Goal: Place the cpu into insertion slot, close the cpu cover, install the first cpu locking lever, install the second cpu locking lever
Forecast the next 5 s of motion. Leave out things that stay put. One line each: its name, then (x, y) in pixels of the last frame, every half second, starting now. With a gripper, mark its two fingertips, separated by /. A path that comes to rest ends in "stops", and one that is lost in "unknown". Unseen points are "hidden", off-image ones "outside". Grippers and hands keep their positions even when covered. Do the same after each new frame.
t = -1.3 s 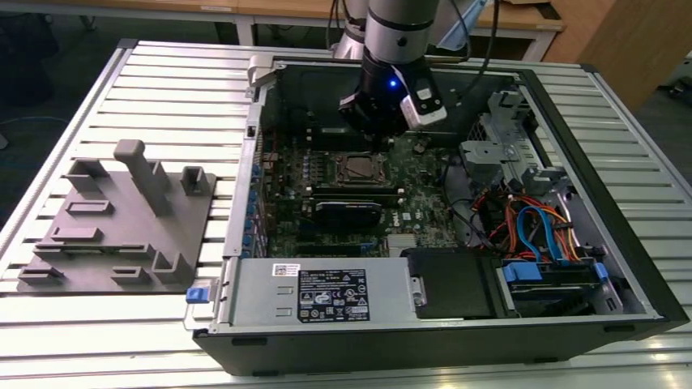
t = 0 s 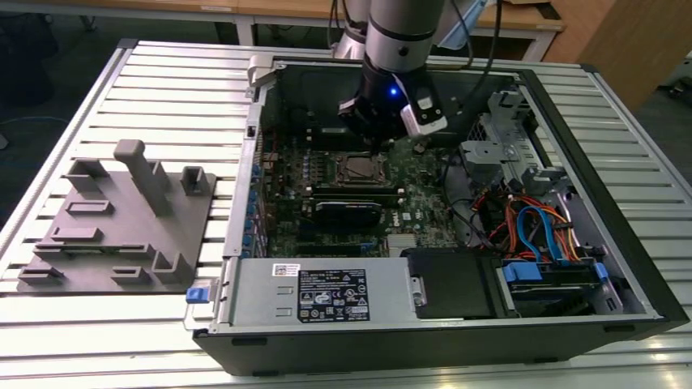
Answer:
gripper: (373, 160)/(372, 160) (372, 162)/(372, 162) (372, 166)/(372, 166) (373, 169)/(373, 169) (371, 171)/(371, 171) (367, 172)/(367, 172) (367, 175)/(367, 175) (367, 177)/(367, 177) (364, 179)/(364, 179) (359, 180)/(359, 180) (353, 181)/(353, 181)

